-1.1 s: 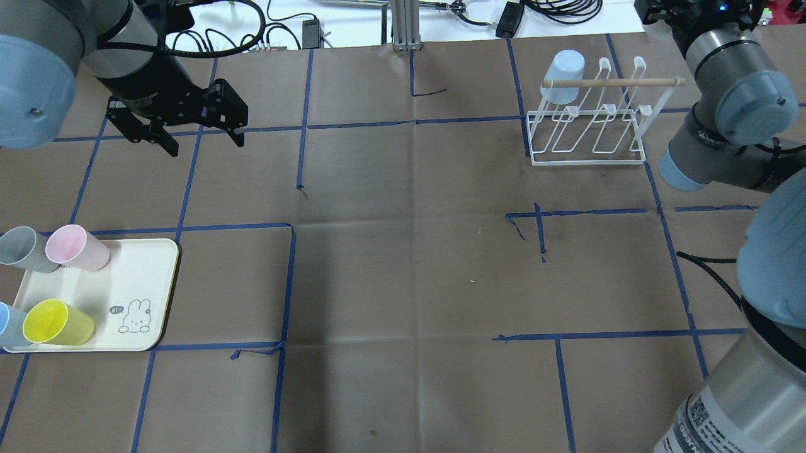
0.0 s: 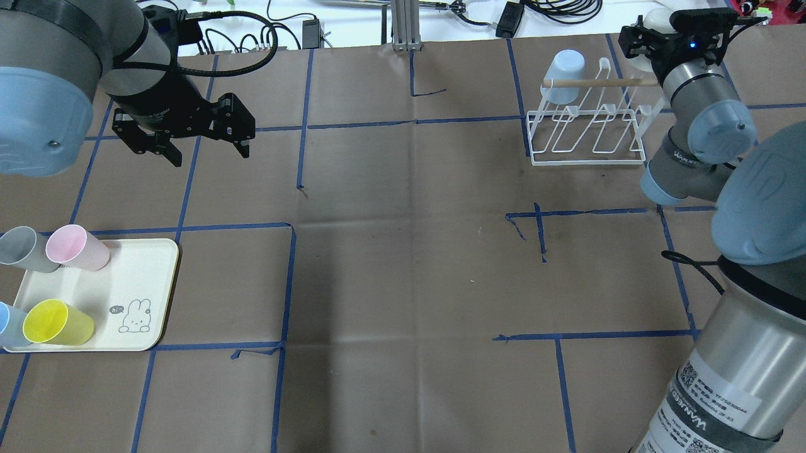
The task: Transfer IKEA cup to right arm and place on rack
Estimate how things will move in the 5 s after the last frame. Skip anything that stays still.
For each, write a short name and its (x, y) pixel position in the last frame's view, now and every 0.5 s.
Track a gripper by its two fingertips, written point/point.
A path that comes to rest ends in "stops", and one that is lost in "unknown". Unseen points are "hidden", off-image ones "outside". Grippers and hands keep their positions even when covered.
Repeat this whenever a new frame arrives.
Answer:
white cup: (659, 23) (655, 31) (646, 50) (629, 83) (631, 78) (631, 78) (631, 78) (631, 78) hidden hidden hidden
robot's right gripper: (639, 16)/(671, 14) (634, 26)/(666, 24) (636, 21)/(672, 19) (632, 22)/(682, 19) outside outside (604, 23)/(656, 27) (560, 92)/(615, 94) (546, 144)/(611, 147) (532, 176)/(597, 178) (548, 179)/(614, 178)

